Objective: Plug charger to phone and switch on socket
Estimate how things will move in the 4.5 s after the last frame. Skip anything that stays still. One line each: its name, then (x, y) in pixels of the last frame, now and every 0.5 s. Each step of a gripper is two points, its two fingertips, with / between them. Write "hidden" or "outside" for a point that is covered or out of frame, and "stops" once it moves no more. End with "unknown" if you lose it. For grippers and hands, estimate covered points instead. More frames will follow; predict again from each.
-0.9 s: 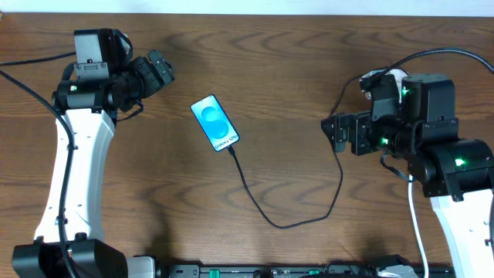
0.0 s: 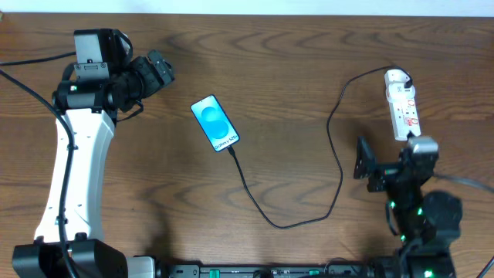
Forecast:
robot's left gripper: (142, 83)/(173, 65) (142, 83)/(173, 65) (142, 83)/(173, 65) (141, 85)/(172, 66) (121, 90)/(157, 77) (126, 134)/(165, 132) (132, 153)/(173, 157) (129, 158)/(171, 161) stops
robot's right gripper: (364, 139)/(409, 137) (356, 156)/(397, 154) stops

